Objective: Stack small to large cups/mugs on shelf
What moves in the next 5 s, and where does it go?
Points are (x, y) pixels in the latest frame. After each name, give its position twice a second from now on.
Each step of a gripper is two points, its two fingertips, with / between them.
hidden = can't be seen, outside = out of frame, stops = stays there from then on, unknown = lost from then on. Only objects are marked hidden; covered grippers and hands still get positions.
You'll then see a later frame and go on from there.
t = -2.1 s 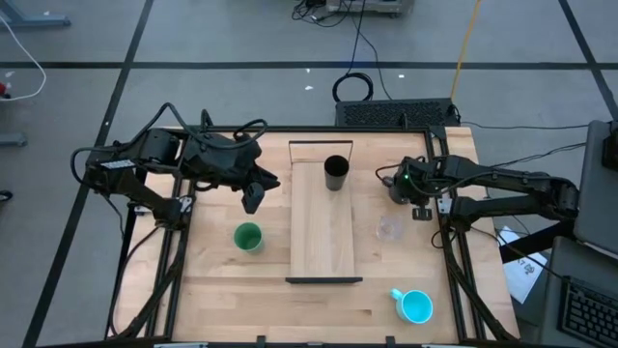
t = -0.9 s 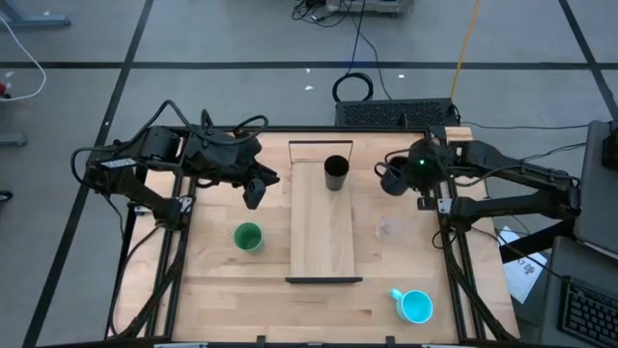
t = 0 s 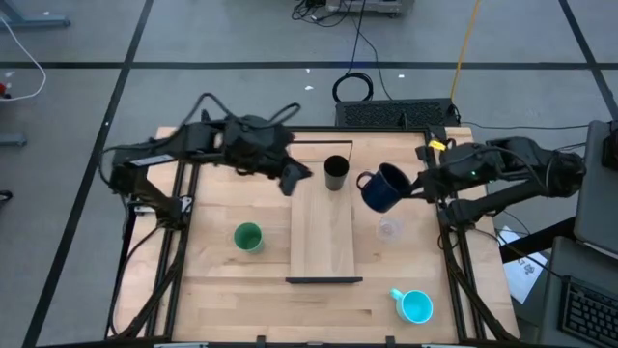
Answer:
dark blue mug: (384, 188) (383, 206) (380, 222) (373, 229) (369, 232) (366, 233) (365, 235) (366, 233) (342, 207) (319, 181) (310, 176)
robot's left gripper: (310, 172)/(313, 175) (339, 193)/(345, 200) (348, 199)/(353, 207) (343, 210)/(349, 218) (343, 228)/(349, 236) (345, 229)/(352, 237) (349, 231)/(350, 233) (349, 229)/(350, 231) (339, 221)/(340, 223) (305, 186)/(307, 189) (288, 176)/(291, 177)
robot's right gripper: (401, 197)/(400, 196) (403, 214)/(403, 213) (399, 228)/(399, 228) (393, 233)/(393, 232) (389, 237)/(388, 236) (385, 239)/(384, 238) (385, 239)/(385, 239) (386, 239)/(385, 237) (391, 232)/(387, 226) (400, 214)/(398, 210) (411, 195)/(410, 191)

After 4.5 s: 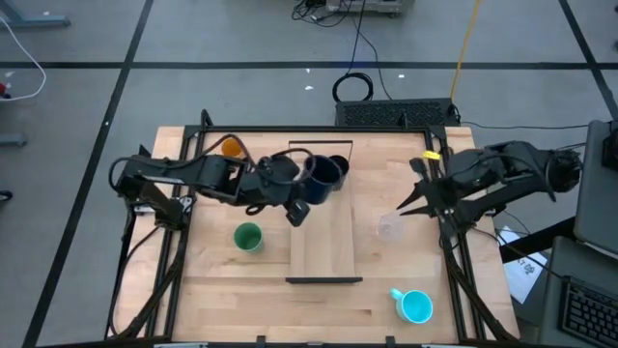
dark blue mug: (319, 181) (310, 176) (302, 171) (299, 169) (306, 176) stops
robot's left gripper: (305, 186)/(307, 189) (288, 176)/(291, 177) (292, 186)/(295, 187) (293, 181)/(295, 182) (298, 187)/(300, 188) (303, 191)/(306, 192) (302, 187)/(305, 188) (304, 191)/(307, 192) (305, 192)/(307, 194) stops
robot's right gripper: (400, 214)/(398, 210) (411, 195)/(410, 191) (411, 191)/(410, 187) stops

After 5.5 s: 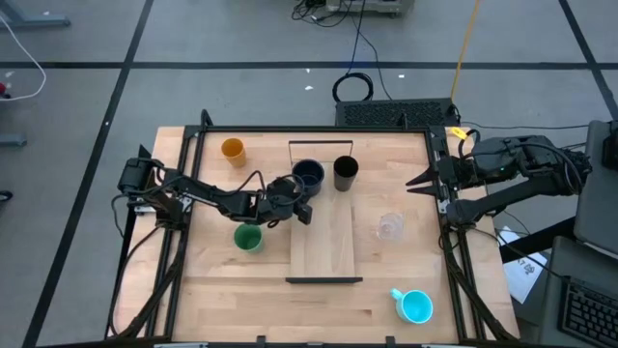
robot's left gripper: (307, 194)/(311, 197) (306, 194)/(314, 199) (303, 201)/(315, 207) (305, 212)/(316, 218) (302, 221)/(308, 226) (282, 200)/(279, 205) (245, 191)/(248, 203) (224, 200)/(226, 214) (218, 203)/(220, 218) stops
robot's right gripper: (407, 190)/(406, 186) (407, 190)/(406, 186) (408, 190)/(408, 185) (409, 190)/(408, 186) (400, 200)/(400, 196) (379, 205)/(379, 201) (368, 190)/(368, 186) (368, 202)/(368, 200) (382, 235)/(381, 233) (398, 283)/(398, 280) (415, 287)/(416, 280)

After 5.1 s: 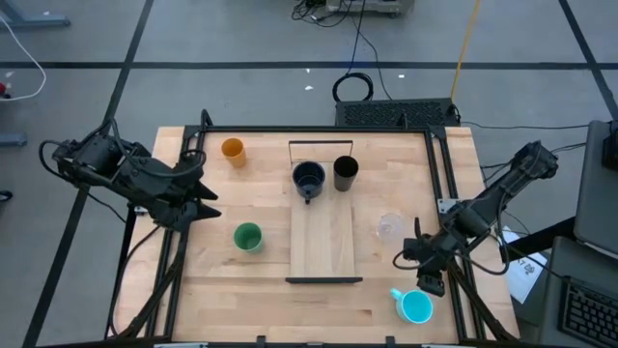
turquoise mug: (413, 305) (413, 305) (413, 305) (413, 305) (413, 305) (413, 305) (416, 307) (421, 292) (401, 260) (391, 239) (376, 219)
robot's left gripper: (218, 199)/(221, 214) (218, 198)/(222, 213) (218, 196)/(222, 212) (218, 196)/(222, 212) (218, 196)/(222, 211) (218, 196)/(222, 211) (218, 196)/(222, 211) (222, 194)/(228, 208) (242, 194)/(249, 209) (283, 194)/(289, 210) (287, 187)/(293, 202)
robot's right gripper: (418, 287)/(419, 280) (423, 300)/(422, 292) (419, 302)/(419, 293) (419, 305)/(418, 297) (419, 298)/(419, 290) (417, 299)/(416, 290) (419, 294)/(419, 294) (423, 278)/(423, 277) (404, 246)/(404, 246) (390, 223)/(390, 223) (374, 204)/(374, 204)

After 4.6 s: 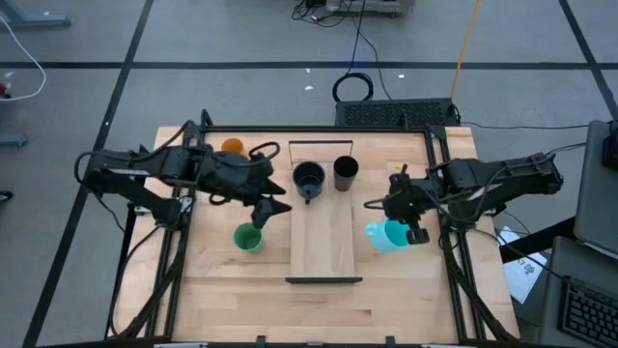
turquoise mug: (389, 235) (373, 215) (356, 206) (346, 208) (343, 216) (339, 221) (337, 223) (336, 224) (334, 219) (323, 195) (320, 168)
robot's left gripper: (285, 193)/(291, 208) (286, 187)/(293, 202) (279, 180)/(288, 196) (295, 189)/(300, 205) (315, 200)/(319, 216) (317, 198)/(321, 213) (320, 209)/(324, 224) (323, 214)/(324, 217) (322, 215)/(322, 217) (318, 207)/(319, 209) (326, 191)/(326, 192)
robot's right gripper: (389, 219)/(389, 219) (371, 201)/(371, 201) (355, 190)/(355, 190) (348, 188)/(348, 188) (343, 201)/(343, 201) (338, 204)/(338, 204) (335, 205)/(335, 205) (335, 206)/(335, 205) (337, 205)/(336, 205) (345, 200)/(343, 196) (367, 165)/(366, 160)

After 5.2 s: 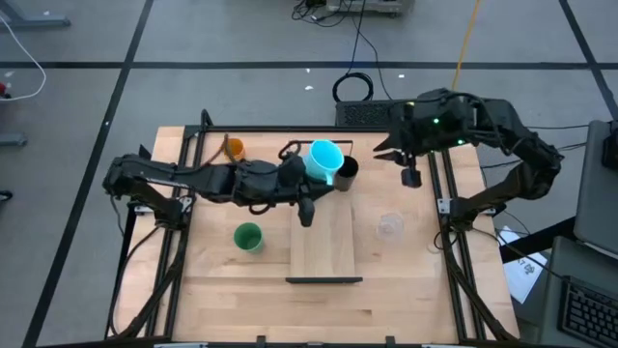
turquoise mug: (323, 161) (328, 181) (329, 189) (330, 197) (332, 202) (334, 204) (336, 206) (336, 207) (337, 210) (338, 214) (339, 217)
robot's left gripper: (334, 186)/(334, 187) (338, 203)/(338, 204) (332, 215)/(332, 216) (334, 221)/(334, 221) (337, 224)/(337, 224) (339, 226)/(339, 226) (340, 225)/(340, 226) (340, 226)/(340, 227) (339, 231)/(339, 231) stops
robot's right gripper: (374, 158)/(374, 152) (383, 159)/(383, 154) (383, 157)/(383, 152) (383, 155)/(383, 150) (384, 158)/(384, 152) (377, 190)/(376, 186) (365, 218)/(363, 213) (351, 218)/(348, 212) (352, 216)/(348, 210) (352, 220)/(349, 214) (354, 221)/(354, 221)

